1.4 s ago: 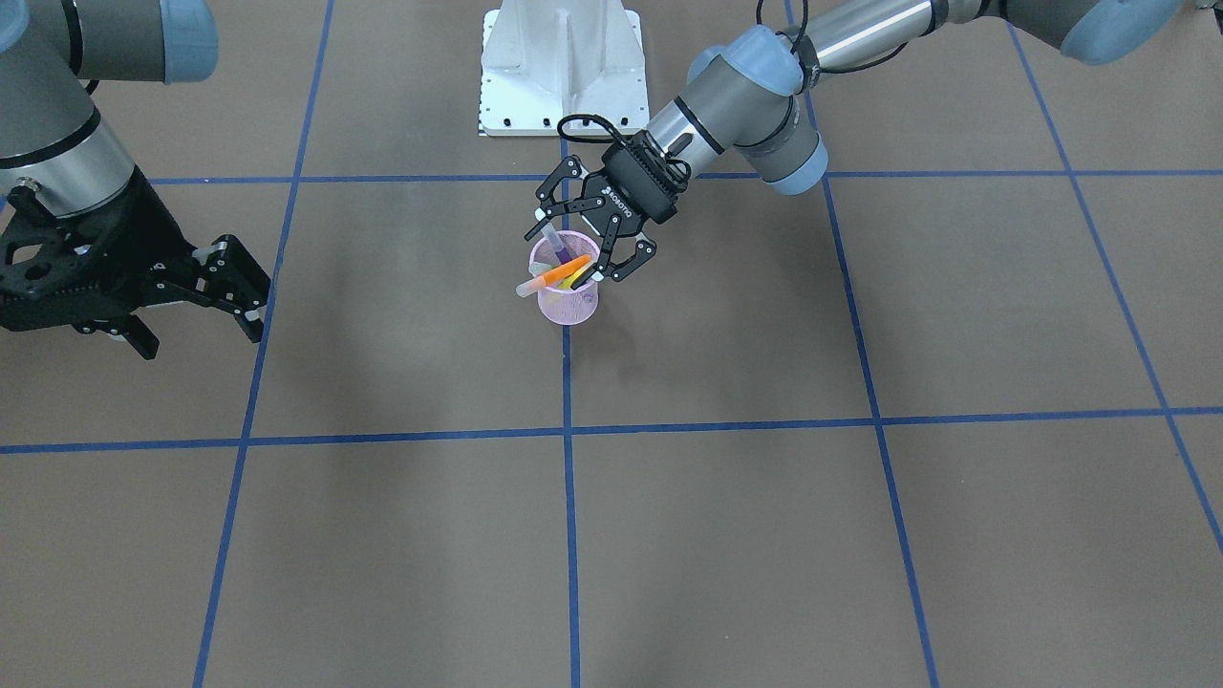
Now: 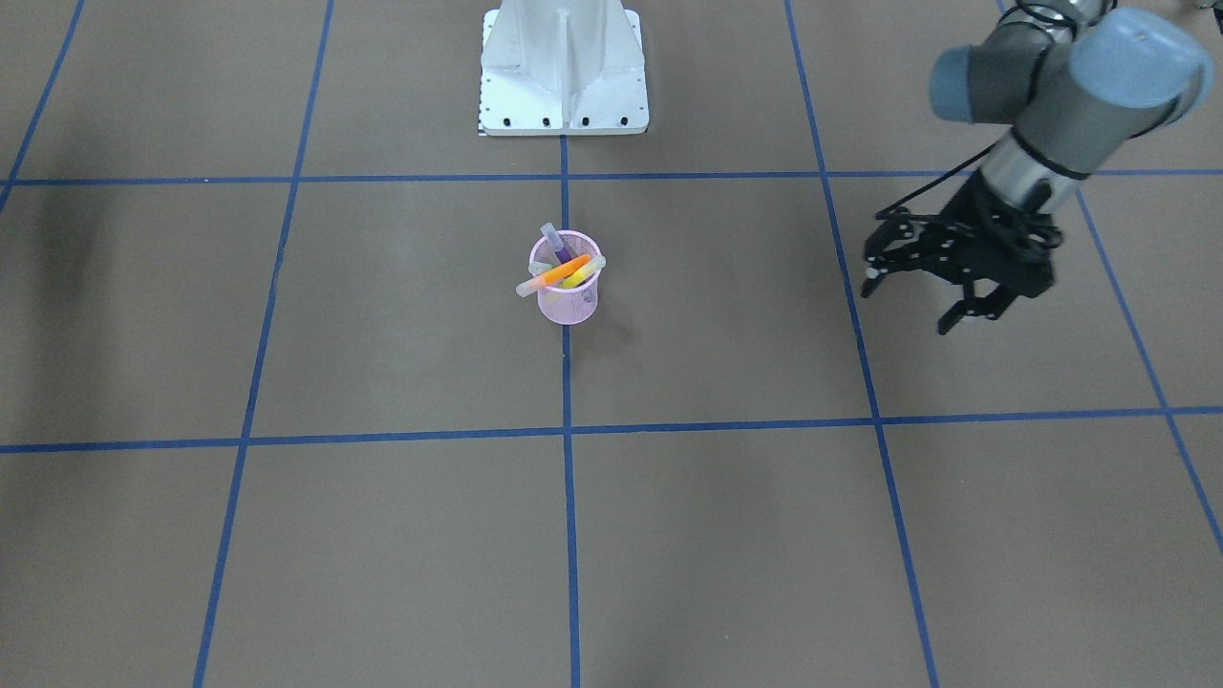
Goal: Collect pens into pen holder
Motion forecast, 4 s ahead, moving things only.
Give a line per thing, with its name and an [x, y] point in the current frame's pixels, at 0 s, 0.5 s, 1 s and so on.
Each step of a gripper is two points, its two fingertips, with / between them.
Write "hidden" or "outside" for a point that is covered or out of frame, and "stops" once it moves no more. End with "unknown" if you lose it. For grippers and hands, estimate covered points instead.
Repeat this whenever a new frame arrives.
robot's left gripper: [933, 330]/[864, 295] [1191, 296]/[1111, 274] outside outside outside stops

